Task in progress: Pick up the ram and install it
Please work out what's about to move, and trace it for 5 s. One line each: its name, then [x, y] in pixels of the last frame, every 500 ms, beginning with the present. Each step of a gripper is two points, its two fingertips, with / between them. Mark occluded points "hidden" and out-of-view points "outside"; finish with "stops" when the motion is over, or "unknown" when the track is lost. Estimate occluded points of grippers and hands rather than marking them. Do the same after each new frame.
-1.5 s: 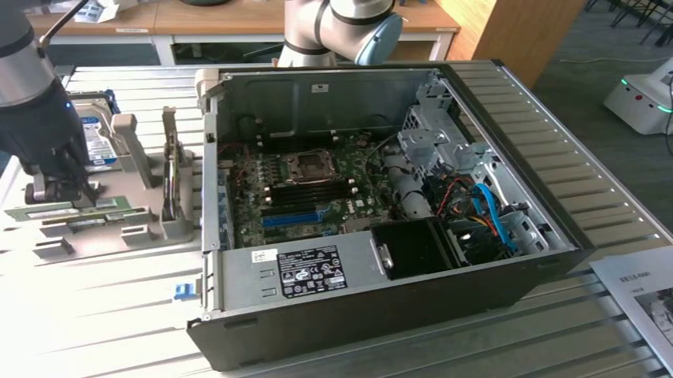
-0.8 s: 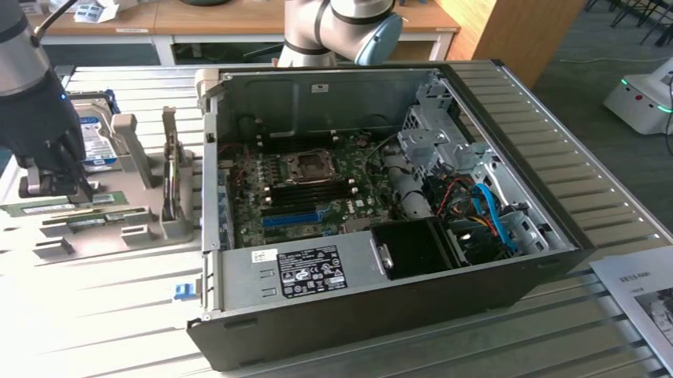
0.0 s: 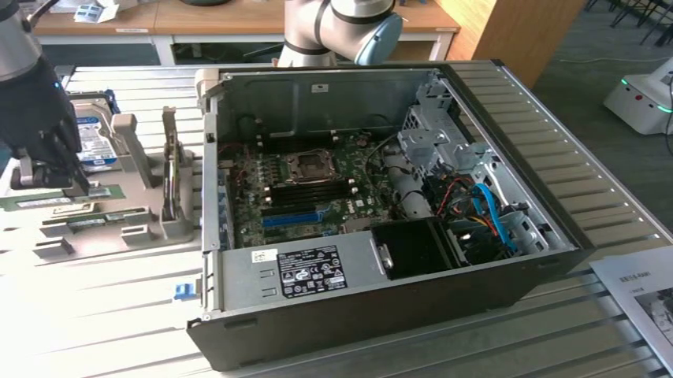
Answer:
green RAM stick: [58, 197] [55, 193] [53, 188] [50, 184] [47, 180] [44, 175] [41, 171] [38, 167] [35, 163] [32, 159] [29, 154]
robot gripper: [76, 196]/[78, 191] [73, 192]/[75, 187] [70, 188]/[73, 183] [68, 184]/[70, 179] [65, 180]/[67, 175] [62, 176]/[64, 171] [59, 172]/[61, 167] [56, 168]/[58, 163] [53, 164]/[55, 158] [50, 159]/[52, 154] [46, 154]/[48, 149]

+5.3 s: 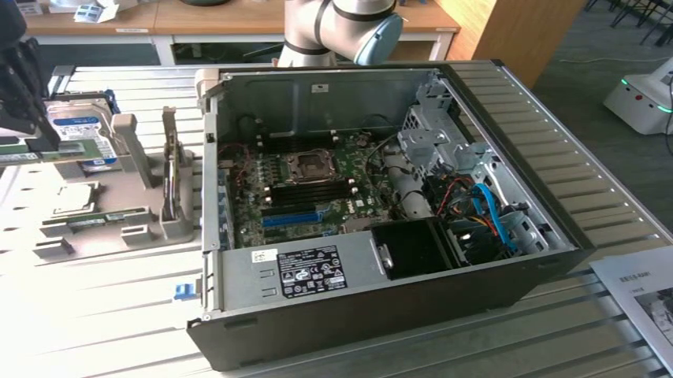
green RAM stick: [27, 152] [25, 148] [22, 144] [19, 140] [17, 136] [16, 134] [16, 132] [19, 132] [21, 132] [24, 131] [30, 131]
robot gripper: [44, 151]/[46, 146] [41, 147]/[43, 142] [38, 143]/[40, 138] [36, 139]/[38, 134] [33, 135]/[35, 130] [31, 133]/[33, 128] [31, 131]/[33, 126] [33, 131]/[35, 126] [36, 130]/[38, 125] [39, 130]/[41, 125] [45, 130]/[47, 125]

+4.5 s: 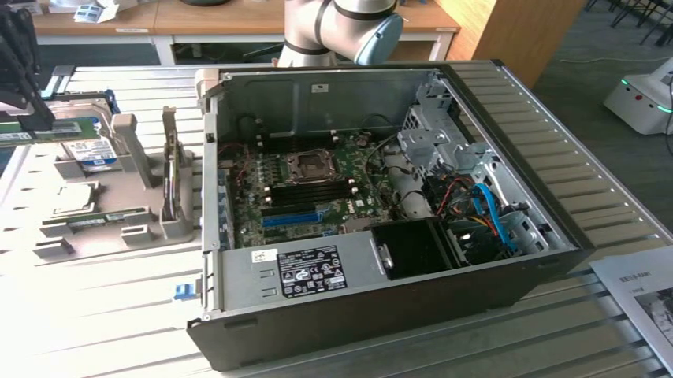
green RAM stick: [24, 131] [30, 131] [35, 131] [41, 130] [46, 130] [55, 130] [63, 130] [71, 129] [81, 129] [92, 128] [103, 128]
robot gripper: [39, 130]/[41, 125] [45, 130]/[47, 125] [52, 130]/[54, 124] [58, 129]/[60, 124] [64, 129]/[66, 124] [73, 129]/[75, 123] [83, 128]/[85, 123] [92, 127]/[94, 122] [103, 127]/[104, 121] [114, 126]/[115, 121] [125, 126]/[126, 121]

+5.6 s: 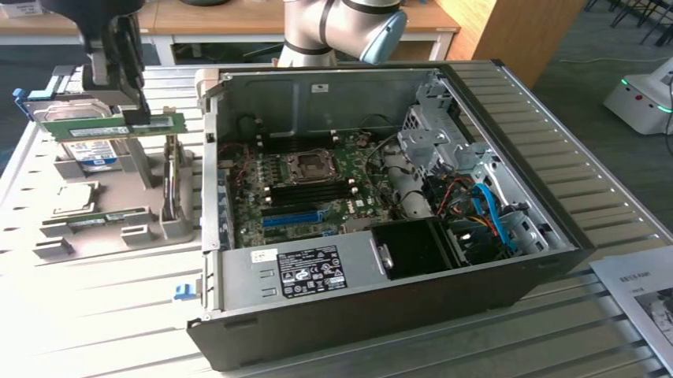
green RAM stick: [115, 127] [125, 127] [137, 126] [149, 125] [161, 125] [171, 124] [183, 123] [193, 122] [204, 122] [214, 121] [223, 121]
robot gripper: [138, 125]/[139, 120] [149, 124]/[150, 119] [161, 123]/[162, 118] [172, 122]/[173, 117] [183, 122]/[184, 116] [193, 121]/[194, 116] [204, 120]/[204, 115] [215, 120]/[215, 114] [225, 120]/[225, 114] [235, 119]/[235, 114] [245, 118]/[245, 113]

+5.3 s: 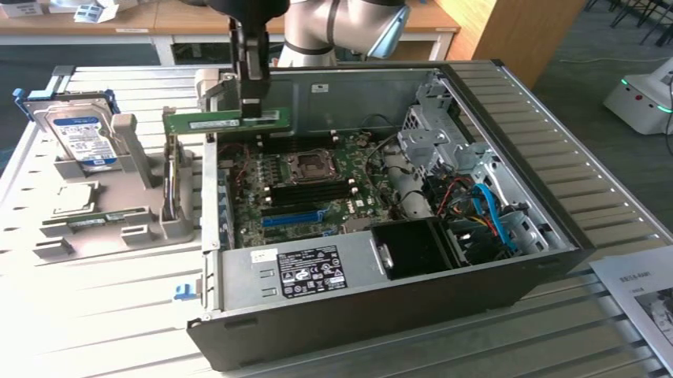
green RAM stick: [228, 121] [247, 120] [261, 120] [269, 119] [277, 119] [286, 118] [294, 118] [302, 118] [309, 117] stops
robot gripper: [251, 118]/[251, 112] [269, 117]/[269, 112] [283, 116]/[283, 111] [291, 116]/[291, 111] [300, 115]/[299, 110] [308, 115]/[307, 110] [316, 114]/[315, 109] [324, 114]/[323, 108] [331, 113]/[330, 108] stops

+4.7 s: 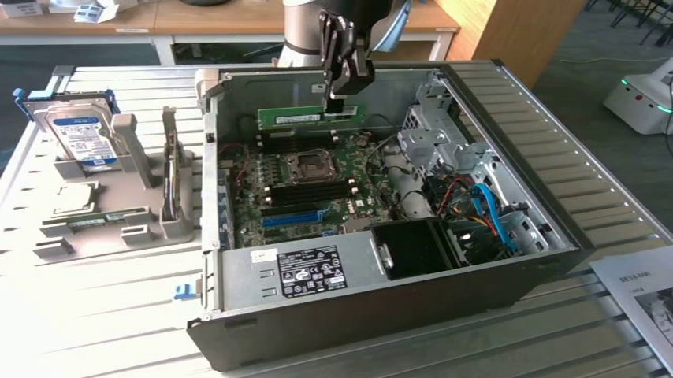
green RAM stick: [312, 117] [312, 118] [312, 121] [311, 126] [311, 130] [311, 132] [313, 132] stops
robot gripper: [334, 113]/[333, 108] [334, 115]/[333, 110] [334, 118]/[333, 113] [333, 122]/[332, 117] stops

